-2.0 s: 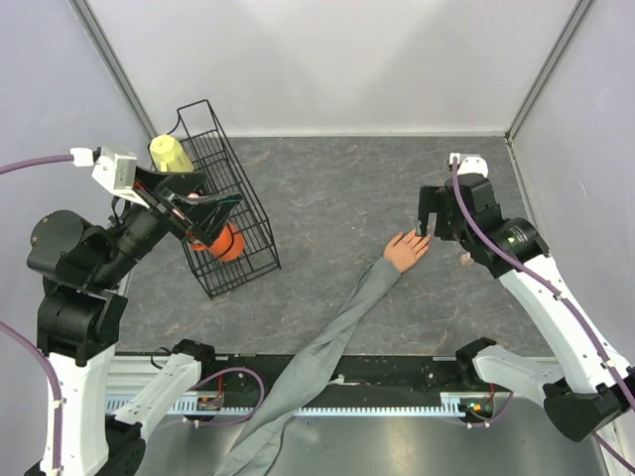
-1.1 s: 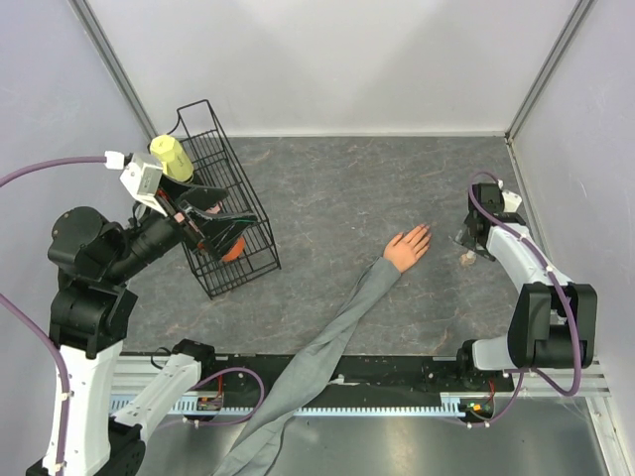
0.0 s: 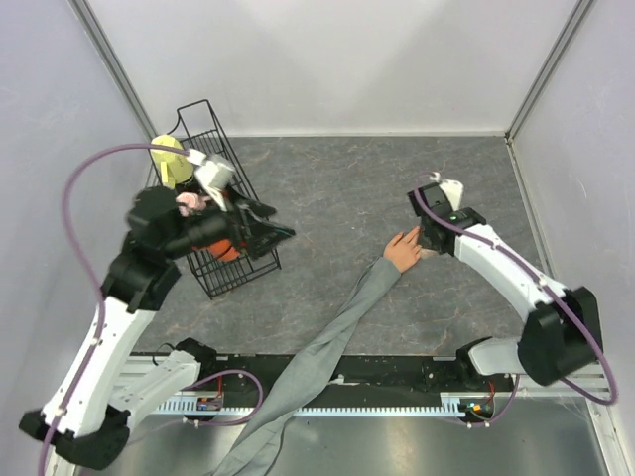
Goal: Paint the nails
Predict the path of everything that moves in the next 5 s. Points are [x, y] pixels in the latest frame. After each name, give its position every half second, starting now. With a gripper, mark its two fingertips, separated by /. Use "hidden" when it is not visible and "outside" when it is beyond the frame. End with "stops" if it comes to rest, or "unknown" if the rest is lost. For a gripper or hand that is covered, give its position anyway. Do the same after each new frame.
glittery nail polish bottle: [427, 253] [358, 244] [347, 253] [350, 256] [350, 257] [349, 260] [342, 264] [335, 258] [327, 266] [316, 303] [294, 261]
white nail polish brush cap: hidden [364, 238] [353, 247] [356, 250] hidden hidden [345, 257] [336, 251] [327, 259] [319, 288] [296, 246]
robot's left gripper: [277, 211]/[294, 231] [333, 249]/[349, 278] [338, 234]/[353, 258] [347, 241]/[359, 261] [355, 250]/[361, 262] [354, 257]/[358, 264] [348, 267]/[352, 272] [342, 261]/[346, 266] [337, 262]/[341, 267] [326, 319]/[323, 327] [304, 262]/[307, 269]
robot's right gripper: [434, 243]/[434, 243] [366, 226]/[366, 226] [358, 242]/[358, 242] [361, 245]/[361, 245] [359, 248]/[359, 248] [348, 248]/[375, 248] [340, 240]/[358, 235] [331, 239]/[345, 235] [327, 241]/[327, 241] [313, 295]/[313, 295] [304, 257]/[315, 239]

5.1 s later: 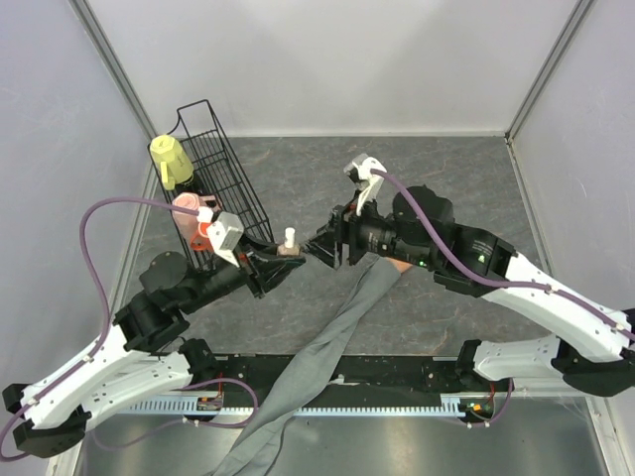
glittery nail polish bottle: [289, 250] [284, 238] hidden [289, 261] [291, 276] [290, 280] [280, 239] [281, 240] [291, 277] [295, 286] [291, 241]
white nail polish brush cap: [290, 236] [288, 220] hidden [292, 242] [296, 261] [297, 269] [284, 225] [284, 225] [295, 266] [300, 274] [297, 225]
robot's left gripper: [302, 251]/[306, 257] [297, 236]/[302, 240] [293, 238]/[298, 243] [294, 247]/[299, 253] [312, 314]/[310, 323] [299, 268]/[301, 276] [294, 239]/[299, 243] [290, 237]/[295, 242] [307, 286]/[307, 296] [312, 270]/[314, 279] [304, 243]/[309, 249]
robot's right gripper: [302, 245]/[318, 232] [282, 233]/[304, 228] [282, 225]/[297, 222] [288, 231]/[288, 231] [301, 294]/[301, 294] [302, 264]/[317, 238] [275, 234]/[307, 223] [294, 228]/[295, 228] [308, 269]/[308, 269] [310, 255]/[330, 232] [284, 229]/[307, 217]

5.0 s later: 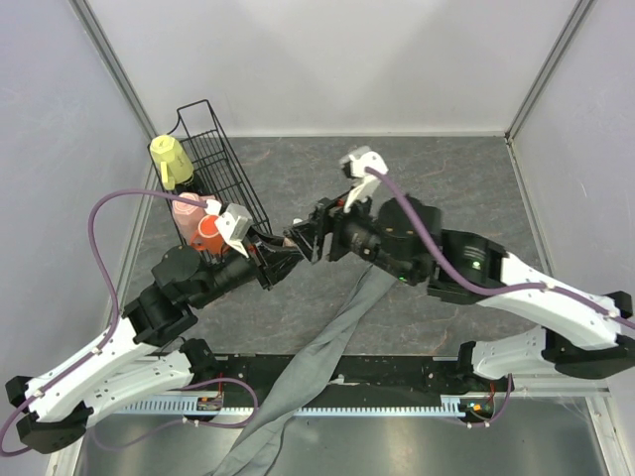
glittery nail polish bottle: [291, 241] [289, 253] [299, 299] [292, 265] [286, 249] [297, 286] [291, 306] [282, 256] [278, 247] [283, 265] [289, 309]
white nail polish brush cap: [297, 225] [294, 237] [302, 283] [299, 250] [290, 233] [301, 271] [295, 293] [285, 242] [280, 231] [286, 248] [294, 296]
robot's left gripper: [304, 243]/[309, 249] [303, 245]/[307, 251] [312, 321]/[308, 330] [306, 261]/[308, 268] [296, 241]/[301, 247] [307, 267]/[309, 275] [307, 315]/[303, 325] [295, 253]/[298, 261] [292, 248]/[297, 254] [298, 259]/[301, 267] [306, 325]/[301, 335]
robot's right gripper: [287, 228]/[310, 215] [288, 227]/[288, 227] [290, 303]/[289, 301] [303, 246]/[321, 225] [279, 228]/[294, 222] [291, 253]/[291, 253] [292, 300]/[292, 297] [292, 239]/[314, 220] [274, 237]/[284, 231] [282, 241]/[282, 241] [289, 306]/[289, 306]

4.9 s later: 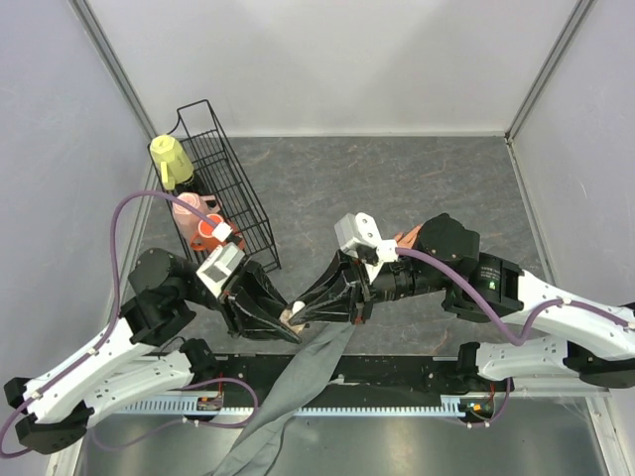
glittery nail polish bottle: [292, 320] [277, 255] [272, 240] [282, 273] [292, 306] [287, 271] hidden hidden [277, 276] [281, 309] [290, 290]
white nail polish brush cap: [298, 307] [278, 241] [275, 225] [286, 258] [297, 289] [293, 257] hidden hidden [281, 259] [286, 297] [297, 283]
robot's left gripper: [305, 329]/[300, 339] [291, 250]/[294, 258] [286, 236]/[291, 242] [293, 247]/[297, 254] [308, 314]/[304, 324] [309, 286]/[308, 295] [291, 241]/[295, 248] [289, 244]/[293, 251] [295, 277]/[295, 287] [293, 318]/[289, 329] [304, 291]/[304, 301]
robot's right gripper: [289, 309]/[289, 309] [291, 245]/[314, 217] [260, 236]/[283, 223] [276, 225]/[277, 225] [285, 294]/[286, 291] [304, 295]/[311, 261] [262, 231]/[293, 214] [278, 227]/[287, 224] [283, 256]/[283, 256] [280, 305]/[283, 273] [288, 261]/[310, 232]

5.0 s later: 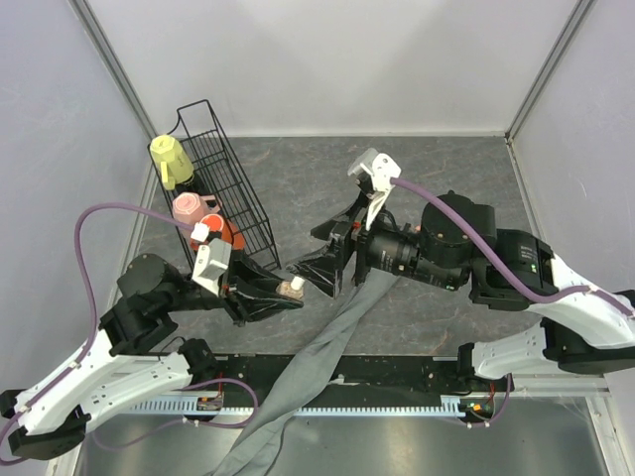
glittery nail polish bottle: [290, 290] [290, 290] [290, 290] [291, 290] [291, 291] [295, 292] [294, 293] [294, 291] [298, 269] [317, 197] [334, 139]
white nail polish brush cap: [297, 283] [297, 283] [297, 281] [300, 277] [301, 277] [306, 275] [310, 273] [320, 267] [334, 255] hidden [437, 208]
robot's left gripper: [304, 292]/[303, 302] [303, 291]/[303, 300] [304, 290]/[304, 300] [305, 290]/[305, 300] [305, 291]/[304, 301] [307, 294]/[307, 303] [306, 295]/[306, 305] [306, 295]/[306, 305] [306, 282]/[307, 291] [326, 194]/[332, 202] [340, 140]/[348, 145]
robot's right gripper: [289, 261]/[312, 231] [290, 271]/[304, 255] [293, 278]/[306, 262] [294, 281]/[302, 269] [299, 274]/[299, 274] [308, 271]/[308, 271] [311, 270]/[311, 270] [318, 266]/[318, 266] [347, 234]/[347, 234] [410, 190]/[410, 190] [444, 207]/[444, 207]

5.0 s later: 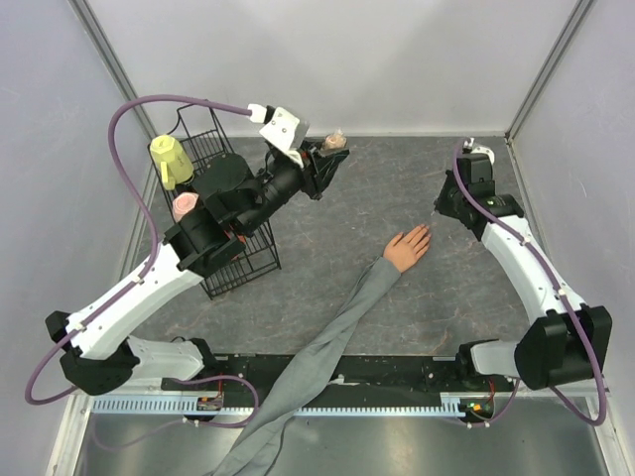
glittery nail polish bottle: [334, 141] [329, 125] [326, 116] [323, 113] stops
white nail polish brush cap: [437, 207] [437, 217] stops
robot's left gripper: [340, 143]/[347, 148] [334, 131]/[342, 135] [330, 121]/[337, 125] [327, 118]/[334, 122] stops
robot's right gripper: [443, 204]/[443, 204] [447, 214]/[447, 214] [439, 220]/[439, 220] stops

